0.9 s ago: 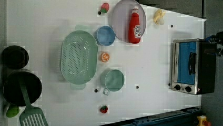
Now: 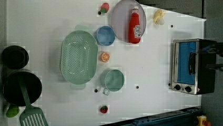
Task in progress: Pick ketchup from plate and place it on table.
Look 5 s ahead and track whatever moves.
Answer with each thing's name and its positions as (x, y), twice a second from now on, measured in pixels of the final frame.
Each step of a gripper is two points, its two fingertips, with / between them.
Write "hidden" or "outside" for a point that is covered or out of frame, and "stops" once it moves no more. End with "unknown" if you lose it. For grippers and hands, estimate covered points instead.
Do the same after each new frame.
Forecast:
red ketchup bottle: (134, 27) (134, 27) (134, 27) (134, 27) (134, 27) (135, 27) (135, 26) (136, 26) (149, 24) (190, 20) (189, 44)
black robot gripper: (196, 53)/(206, 66) (166, 50)/(178, 61) (154, 42)/(166, 49) (146, 29)/(158, 33) (136, 26)/(147, 28) (127, 30)/(138, 32) (127, 28)/(137, 30) (129, 27)/(138, 28) (141, 24)/(151, 25) (180, 17)/(190, 20) (180, 42)/(190, 44)

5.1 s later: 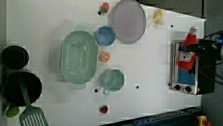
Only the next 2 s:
red ketchup bottle: (188, 50) (165, 65) (150, 71) (143, 72) (144, 71)
black robot gripper: (179, 48)/(189, 50) (156, 64)/(166, 66) (146, 67)/(155, 69) (153, 61)/(164, 66) (164, 55)/(175, 62)

